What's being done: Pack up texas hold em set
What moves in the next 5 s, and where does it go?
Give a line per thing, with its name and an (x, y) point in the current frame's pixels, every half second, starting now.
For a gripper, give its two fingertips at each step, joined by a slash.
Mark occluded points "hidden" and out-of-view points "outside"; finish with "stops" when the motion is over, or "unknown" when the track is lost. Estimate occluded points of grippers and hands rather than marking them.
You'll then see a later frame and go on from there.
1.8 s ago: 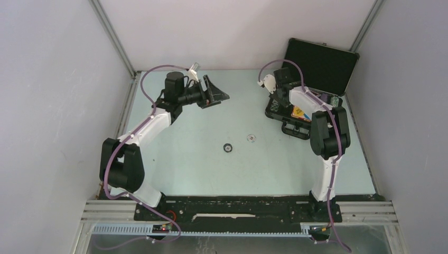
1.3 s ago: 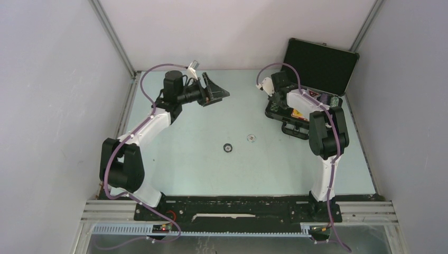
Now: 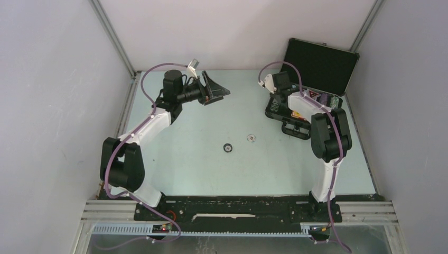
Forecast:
robot's right gripper: (290, 100)/(293, 96) (285, 104)/(291, 97) (281, 111)/(293, 98) (284, 110)/(296, 98) (285, 105)/(298, 93) (286, 102)/(299, 90) (288, 105)/(300, 94) (289, 106)/(301, 95) (290, 108)/(303, 96) (291, 106)/(303, 95) (289, 101)/(302, 89)

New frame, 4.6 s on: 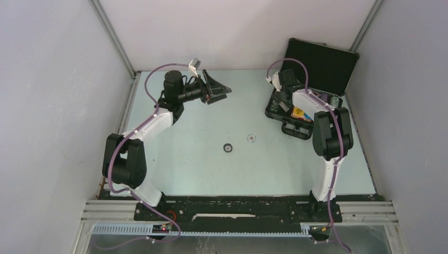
robot's left gripper: (226, 95)/(231, 90) (227, 96)/(231, 90) (227, 96)/(231, 90) (227, 96)/(231, 90) (225, 97)/(230, 92) (203, 93)/(215, 90) (195, 91)/(209, 89) stops
robot's right gripper: (291, 105)/(303, 94) (289, 100)/(302, 89) (288, 100)/(301, 89) (287, 105)/(301, 94) (281, 100)/(297, 89) (263, 108)/(282, 101) (249, 127)/(265, 127) (240, 129)/(257, 127) (245, 134)/(260, 132) (244, 139)/(257, 137) (247, 138)/(256, 137)

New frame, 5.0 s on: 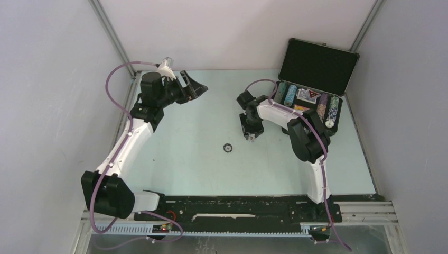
white poker chip: (251, 138) (251, 138) hidden hidden hidden hidden hidden hidden (244, 112) (242, 107) (243, 103)
robot's left gripper: (195, 92)/(206, 88) (198, 93)/(207, 87) (217, 102)/(219, 93) (237, 113)/(239, 107) (242, 117)/(246, 114) (249, 124)/(251, 122) (250, 126)/(251, 125) (251, 127)/(251, 127) (250, 123)/(250, 123) (238, 102)/(238, 102) (242, 101)/(242, 101)
robot's right gripper: (247, 138)/(255, 137) (249, 138)/(256, 136) (250, 131)/(257, 129) (248, 128)/(254, 124) (248, 129)/(254, 125) (247, 128)/(253, 124) (247, 128)/(253, 124) (247, 129)/(253, 125) (243, 132)/(257, 121) (256, 116)/(272, 109) (257, 107)/(261, 104)

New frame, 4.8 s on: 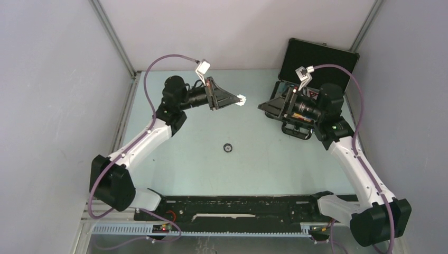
white poker chip: (241, 100) (248, 107) (250, 111) (256, 108) (272, 102) hidden hidden hidden hidden hidden hidden
robot's left gripper: (240, 99)/(240, 99) (248, 106)/(248, 106) (250, 110)/(250, 110) (247, 106)/(250, 116) (227, 98)/(239, 103) (221, 92)/(232, 93) (218, 90)/(228, 90) (217, 90)/(227, 90) (216, 87)/(225, 87) (215, 85)/(223, 85) (215, 85)/(222, 84)
robot's right gripper: (259, 106)/(264, 104) (252, 110)/(254, 108) (250, 113)/(251, 112) (255, 109)/(255, 109) (277, 102)/(277, 102) (291, 93)/(291, 93) (288, 103)/(288, 103) (288, 104)/(288, 104) (289, 105)/(290, 103) (290, 107)/(293, 103) (290, 103)/(299, 97)

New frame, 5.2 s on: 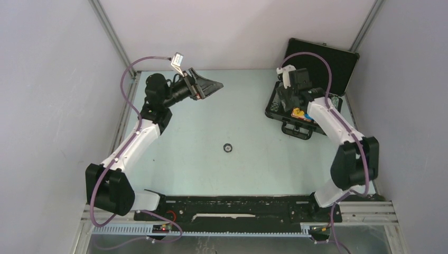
robot's left gripper: (214, 85)/(222, 84) (212, 91)/(222, 89) (203, 92)/(218, 92) (212, 101)/(229, 105) (219, 132)/(236, 135) (221, 141)/(236, 151) (222, 140)/(236, 150) (222, 143)/(235, 153) (222, 144)/(232, 153) stops
robot's right gripper: (287, 105)/(300, 98) (258, 129)/(276, 124) (252, 141)/(268, 143) (262, 145)/(279, 147) (274, 146)/(288, 150) stops

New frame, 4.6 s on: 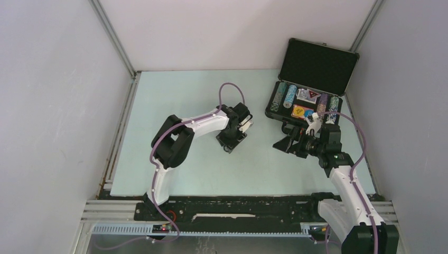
black poker chip: (227, 148) (227, 148) (227, 148) (227, 148) (228, 145) hidden hidden hidden hidden (251, 140) (268, 114)
robot's left gripper: (224, 146)/(230, 152) (225, 147)/(230, 151) (224, 144)/(234, 152) (226, 146)/(232, 150) (226, 143)/(231, 148) (232, 143)/(236, 149) (233, 149)/(237, 155) (234, 150)/(238, 157) (234, 150)/(238, 157) (221, 122)/(235, 140) (184, 107)/(206, 117)
robot's right gripper: (274, 145)/(285, 149) (274, 145)/(285, 149) (274, 145)/(285, 149) (274, 145)/(285, 149) (271, 145)/(281, 151) (260, 143)/(267, 151) (242, 146)/(246, 152) (234, 152)/(236, 155) (234, 153)/(234, 153) (249, 141)/(249, 141) (268, 117)/(268, 117)

